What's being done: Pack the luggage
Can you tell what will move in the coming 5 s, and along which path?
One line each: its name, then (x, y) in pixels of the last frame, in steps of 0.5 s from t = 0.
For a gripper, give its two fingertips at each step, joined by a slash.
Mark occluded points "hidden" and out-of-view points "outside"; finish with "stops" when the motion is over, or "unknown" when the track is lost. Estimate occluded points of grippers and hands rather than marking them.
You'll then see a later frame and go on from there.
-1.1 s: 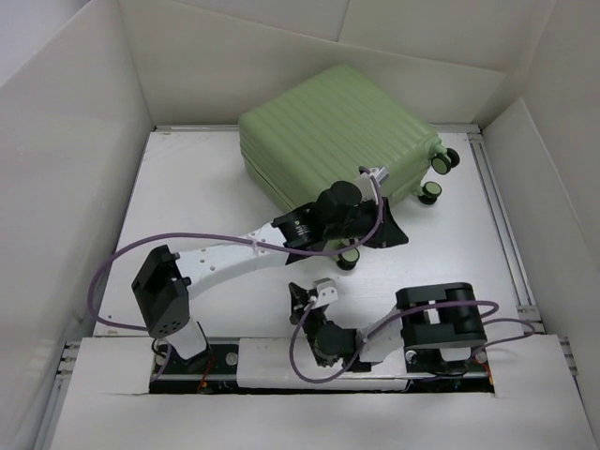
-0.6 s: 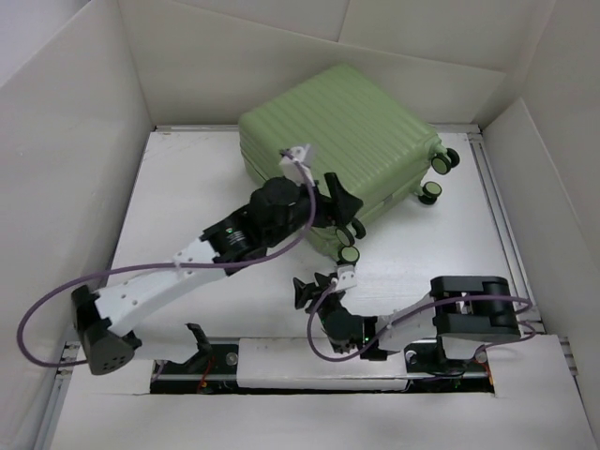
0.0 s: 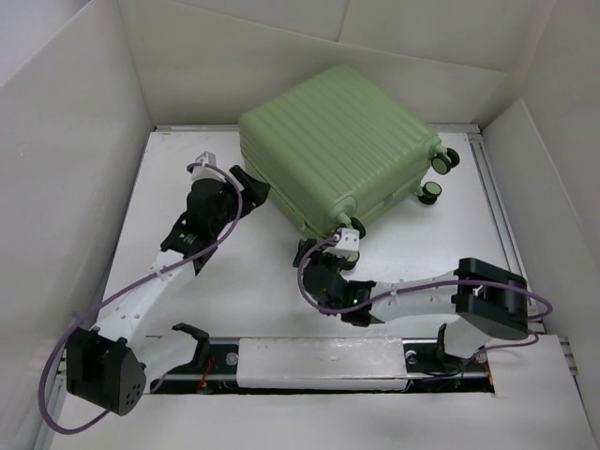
green hard-shell suitcase: (339, 156) (339, 156) (339, 156) (340, 155) (340, 154) (340, 153) (341, 151) (341, 152) (337, 159) (328, 177) (324, 180)
robot's left gripper: (247, 198)/(268, 186) (299, 248)/(308, 247) (294, 243)/(302, 242) (314, 262)/(322, 263) (329, 241)/(347, 243) (330, 240)/(339, 241) (330, 237)/(333, 237) (304, 228)/(307, 227) (261, 224)/(278, 217) (218, 234)/(239, 221) (223, 236)/(245, 233)
robot's right gripper: (302, 239)/(325, 242) (314, 250)/(332, 252) (320, 246)/(331, 246) (324, 248)/(349, 247) (343, 220)/(377, 218) (339, 227)/(365, 217) (340, 226)/(355, 218) (342, 225)/(357, 218) (322, 235)/(337, 227) (275, 270)/(302, 251) (332, 237)/(367, 221)

